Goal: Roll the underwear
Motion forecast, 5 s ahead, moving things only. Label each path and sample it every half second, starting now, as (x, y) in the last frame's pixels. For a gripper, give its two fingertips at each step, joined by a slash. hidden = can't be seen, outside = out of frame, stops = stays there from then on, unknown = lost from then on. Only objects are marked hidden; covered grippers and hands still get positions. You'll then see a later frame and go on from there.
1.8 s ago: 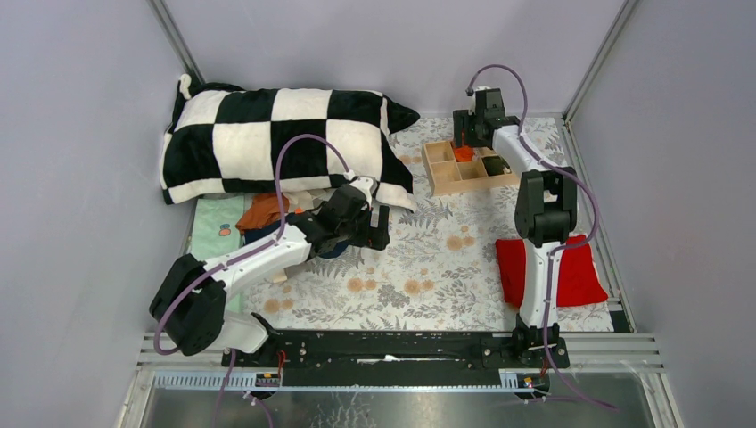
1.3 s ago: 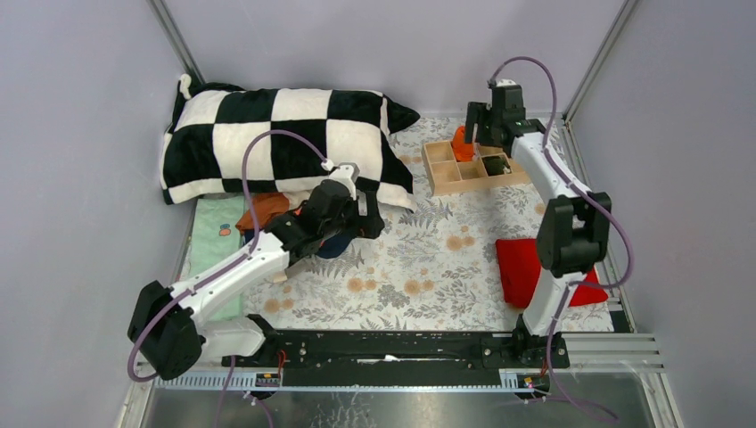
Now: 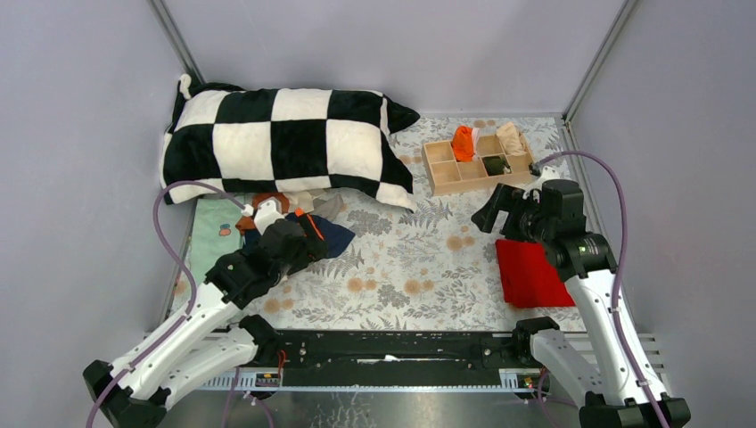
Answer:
navy underwear with orange trim: (287, 233) (287, 233) (287, 233) (287, 233) (287, 233) (294, 227) (305, 215) (314, 210) (425, 248) (412, 298) (412, 298)
robot's left gripper: (293, 257)/(324, 243) (290, 256)/(321, 242) (293, 247)/(323, 237) (300, 237)/(325, 230) (301, 238)/(321, 233) (309, 233)/(315, 232) (309, 211)/(309, 211) (307, 174)/(307, 174) (405, 207)/(405, 207) (328, 261)/(355, 263) (345, 257)/(373, 261)
robot's right gripper: (473, 217)/(503, 224) (465, 235)/(493, 240) (465, 241)/(493, 247) (469, 237)/(496, 248) (468, 237)/(495, 248) (468, 238)/(495, 249) (468, 238)/(496, 248) (470, 236)/(498, 247) (475, 230)/(503, 241) (474, 230)/(503, 241) (461, 245)/(486, 252)

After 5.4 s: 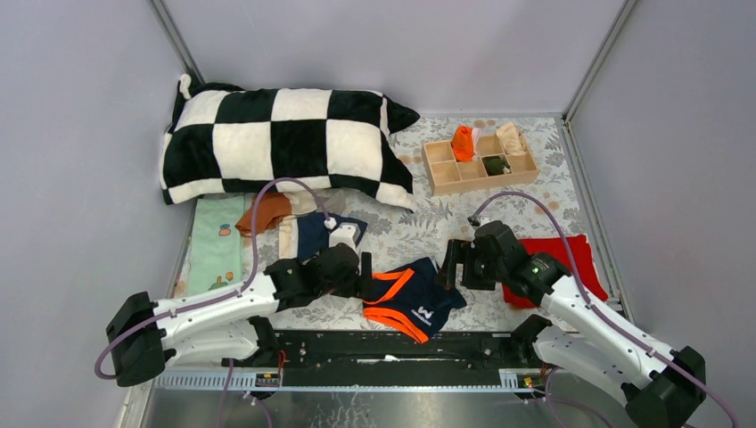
navy underwear with orange trim: (412, 298) (412, 298) (412, 298) (412, 297) (410, 294) (409, 288) (401, 285) (394, 283) (406, 278) (418, 277) (423, 279)
robot's left gripper: (347, 281)/(374, 285) (360, 262)/(388, 267) (388, 272)/(404, 279) (396, 281)/(400, 283) (389, 259)/(389, 259) (350, 261)/(350, 261) (326, 255)/(332, 255) (319, 241)/(335, 238) (332, 228)/(353, 226) (373, 219)/(393, 221) (398, 213)/(414, 218)
robot's right gripper: (436, 280)/(462, 282) (440, 273)/(467, 280) (445, 273)/(472, 282) (446, 273)/(472, 282) (446, 274)/(473, 283) (445, 274)/(472, 283) (445, 278)/(471, 290) (443, 278)/(456, 292) (457, 278)/(457, 278) (476, 282)/(476, 282) (480, 286)/(480, 286)

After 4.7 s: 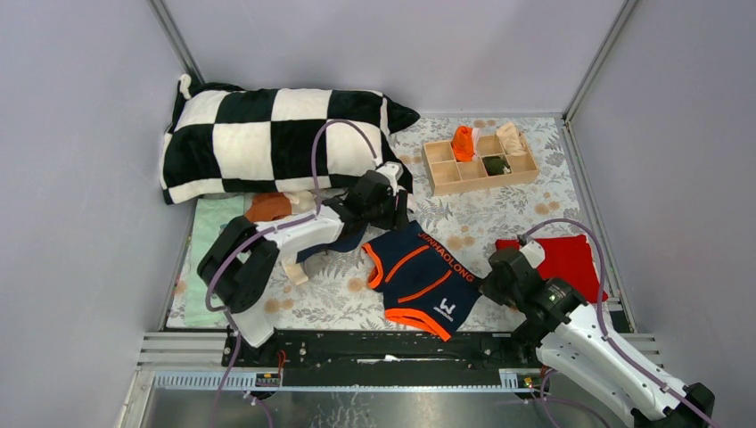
navy underwear with orange trim: (423, 279) (423, 279) (423, 279) (424, 271) (413, 256) (401, 264) (405, 284) (412, 271) stops
robot's left gripper: (387, 214)/(406, 219) (404, 211)/(419, 218) (410, 220)/(417, 224) (411, 220)/(411, 220) (376, 183)/(376, 183) (336, 213)/(336, 213) (347, 246)/(347, 246) (365, 216)/(380, 215) (342, 209)/(368, 206) (330, 237)/(353, 230) (296, 235)/(319, 218)
robot's right gripper: (479, 285)/(479, 285) (478, 285)/(478, 285) (475, 283)/(475, 283) (476, 281)/(476, 281) (472, 258)/(472, 258) (461, 260)/(461, 260) (456, 259)/(456, 259) (463, 240)/(473, 242) (462, 222)/(479, 225) (447, 224)/(464, 226) (449, 229)/(466, 231)

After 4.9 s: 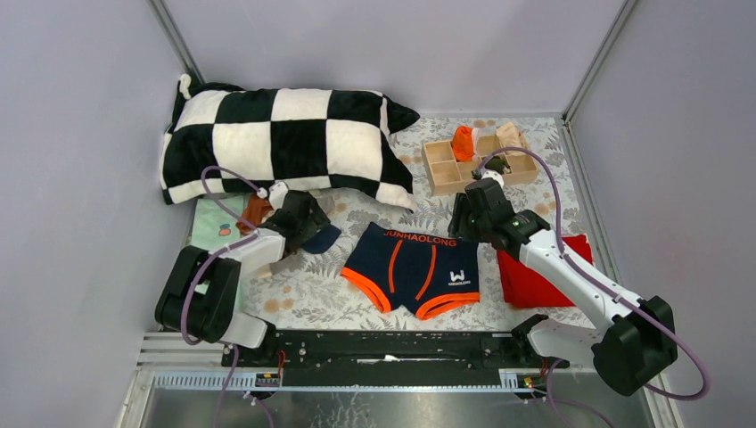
robot's left gripper: (299, 233)/(322, 217) (303, 219)/(329, 205) (322, 257)/(345, 248) (338, 262)/(358, 257) (350, 262)/(361, 260) (349, 257)/(349, 257) (338, 249)/(338, 249) (367, 254)/(367, 254) (410, 270)/(410, 270) (428, 275)/(428, 275) (439, 274)/(439, 274)
robot's right gripper: (449, 229)/(466, 231) (406, 218)/(422, 218) (363, 225)/(375, 224) (370, 227)/(379, 226) (375, 227)/(375, 227) (371, 224)/(371, 224) (359, 207)/(359, 207) (390, 212)/(390, 212) (413, 218)/(413, 218) (428, 221)/(428, 221) (435, 224)/(435, 224)

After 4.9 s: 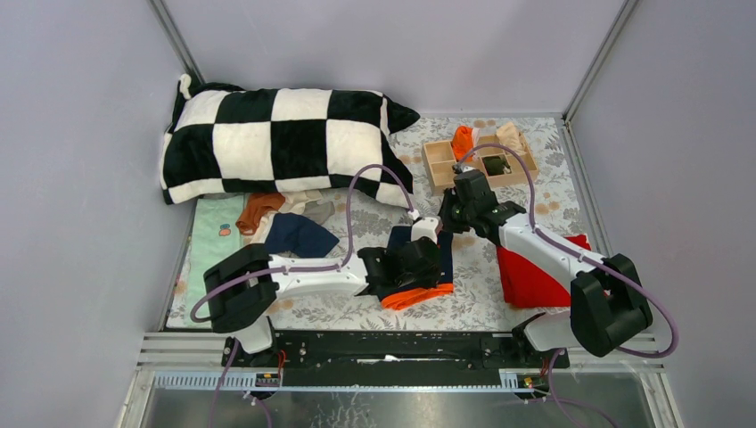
robot's left gripper: (439, 274)/(439, 274) (444, 276)/(444, 276) (443, 272)/(456, 274) (415, 246)/(440, 249) (373, 265)/(399, 266) (373, 266)/(399, 266) (371, 263)/(398, 264) (360, 257)/(387, 256) (364, 267)/(391, 269) (388, 278)/(416, 285) (392, 276)/(420, 283)
robot's right gripper: (434, 224)/(434, 224) (439, 224)/(439, 224) (442, 226)/(446, 226) (463, 224)/(476, 226) (435, 235)/(462, 238) (446, 247)/(455, 248) (448, 260)/(448, 260) (435, 274)/(440, 278) (453, 256)/(474, 267) (441, 253)/(461, 267) (445, 250)/(457, 261)

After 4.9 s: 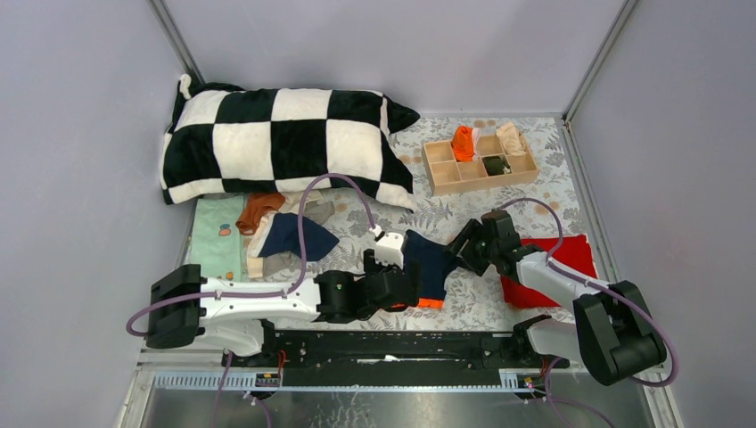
robot's left gripper: (391, 276)/(420, 283) (398, 277)/(426, 285) (423, 295)/(454, 308) (426, 294)/(449, 304) (429, 297)/(446, 305) (432, 295)/(436, 296) (425, 297)/(425, 297) (425, 293)/(425, 293) (415, 284)/(415, 284) (402, 284)/(402, 284) (396, 288)/(396, 288)
robot's right gripper: (444, 250)/(458, 262) (452, 256)/(452, 256) (446, 248)/(446, 248) (446, 249)/(446, 249) (446, 249)/(446, 249) (447, 251)/(447, 251) (450, 250)/(450, 250) (453, 243)/(453, 243) (446, 240)/(446, 240) (435, 239)/(435, 239) (430, 241)/(430, 241)

